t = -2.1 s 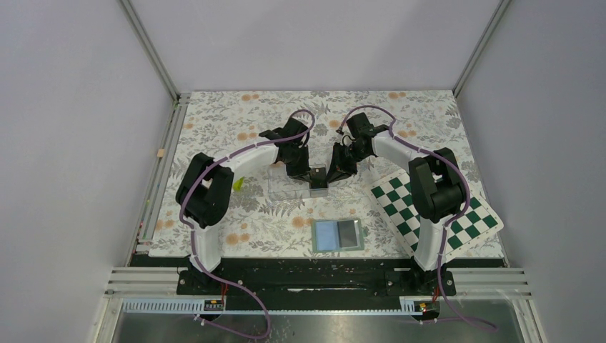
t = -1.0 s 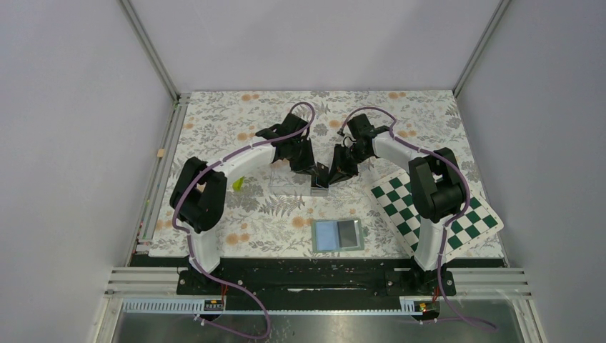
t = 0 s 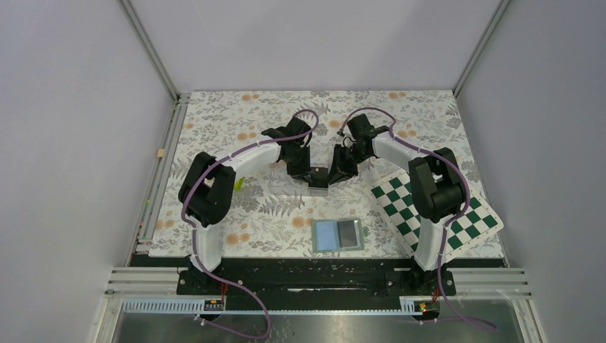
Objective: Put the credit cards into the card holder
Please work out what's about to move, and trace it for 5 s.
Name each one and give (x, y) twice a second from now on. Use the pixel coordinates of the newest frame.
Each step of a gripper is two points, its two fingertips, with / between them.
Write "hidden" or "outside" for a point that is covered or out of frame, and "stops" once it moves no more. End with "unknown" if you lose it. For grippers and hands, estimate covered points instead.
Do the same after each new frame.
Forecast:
robot's left gripper: (308, 180)/(311, 180) (311, 179)/(311, 179) (312, 180)/(313, 179) (314, 177)/(316, 177) (310, 178)/(314, 178) (312, 179)/(312, 179) (312, 179)/(312, 179) (314, 174)/(315, 174) (318, 172)/(321, 172) (322, 175)/(323, 175) (319, 169)/(319, 169)
robot's right gripper: (327, 182)/(329, 183) (327, 182)/(329, 183) (327, 183)/(329, 184) (327, 183)/(329, 184) (327, 183)/(329, 184) (327, 184)/(329, 184) (327, 184)/(329, 184) (327, 184)/(329, 184) (327, 184)/(329, 185) (327, 184)/(329, 185) (326, 167)/(339, 171)

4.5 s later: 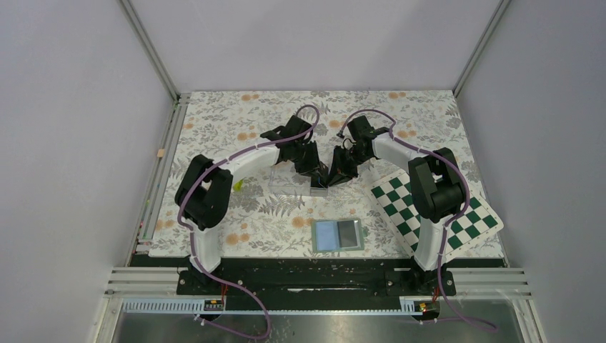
black credit card: (322, 173) (319, 165) (315, 195) (318, 200) (323, 201) (323, 201) (324, 202) (327, 205) (342, 224) stops
robot's left gripper: (322, 175)/(323, 175) (318, 168)/(319, 168) (311, 198)/(311, 198) (323, 205)/(323, 205) (320, 203)/(320, 203) (318, 204)/(319, 204) (322, 203)/(322, 203) (321, 208)/(324, 204) (302, 225)/(311, 219) (303, 236)/(308, 233) (309, 237)/(310, 236)
robot's right gripper: (327, 184)/(329, 185) (326, 166)/(340, 169) (334, 197)/(343, 199) (327, 205)/(330, 209) (331, 206)/(334, 209) (330, 201)/(332, 205) (327, 199)/(329, 202) (327, 203)/(327, 203) (345, 226)/(345, 226) stops

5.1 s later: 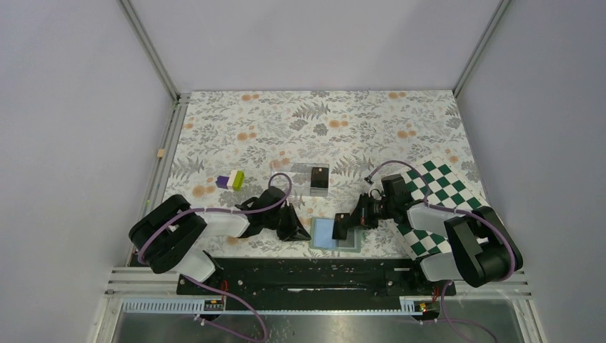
black credit card: (341, 226) (341, 228) (341, 231) (342, 234) (342, 234) (342, 235) (343, 236) (342, 236) (336, 236) (331, 235) (331, 235)
robot's left gripper: (310, 237)/(310, 237) (313, 242)/(313, 242) (315, 242)/(315, 242) (316, 242)/(316, 242) (316, 242)/(316, 241) (316, 242)/(317, 242) (317, 241)/(317, 241) (318, 240)/(319, 240) (319, 239)/(319, 239) (317, 239)/(317, 239) (316, 231)/(322, 229)
robot's right gripper: (343, 226)/(343, 226) (343, 227)/(343, 227) (344, 231)/(344, 231) (344, 235)/(344, 235) (344, 235)/(344, 235) (344, 235)/(344, 236) (343, 239)/(349, 240) (342, 235)/(351, 237) (335, 235)/(343, 236) (327, 233)/(338, 235) (334, 232)/(347, 232)

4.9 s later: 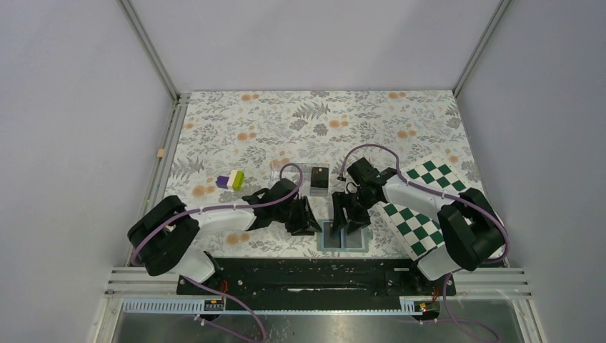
robot's left gripper: (315, 233)/(321, 230) (320, 231)/(327, 229) (324, 231)/(328, 230) (321, 232)/(326, 230) (323, 232)/(326, 231) (323, 229)/(328, 229) (324, 232)/(329, 231) (329, 231)/(334, 230) (331, 231)/(336, 230) (331, 234)/(336, 233) (336, 233)/(340, 232)
robot's right gripper: (333, 232)/(347, 232) (341, 236)/(344, 236) (342, 237)/(343, 237) (342, 238)/(342, 238) (342, 239)/(342, 239) (342, 239)/(342, 239) (342, 239)/(342, 239) (341, 226)/(342, 226) (350, 228)/(350, 228) (349, 240)/(349, 240) (348, 240)/(348, 240)

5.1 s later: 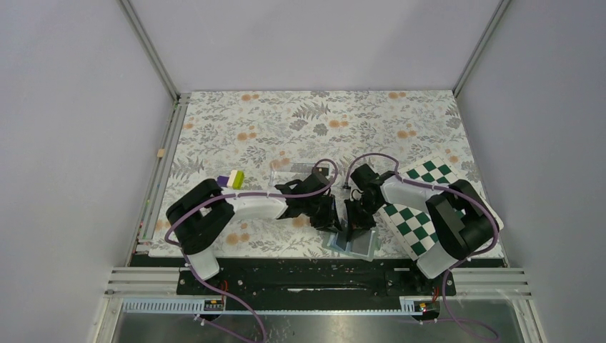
green card holder with blue sleeves: (349, 242) (344, 238) (345, 233) (325, 226) stops
robot's left gripper: (339, 231)/(342, 231) (337, 228)/(337, 228) (342, 223)/(343, 223) (325, 217)/(326, 217) (334, 224)/(345, 226) (340, 230)/(354, 230) (312, 223)/(326, 221) (310, 196)/(320, 191) (310, 167)/(316, 164) (309, 176)/(312, 175) (312, 177)/(312, 177)
robot's right gripper: (348, 239)/(348, 239) (349, 222)/(349, 222) (367, 211)/(367, 211) (369, 212)/(369, 212) (371, 211)/(371, 211) (370, 211)/(370, 211) (363, 210)/(363, 210) (350, 192)/(350, 192) (329, 178)/(333, 179) (328, 181)/(329, 181) (328, 181)/(329, 182)

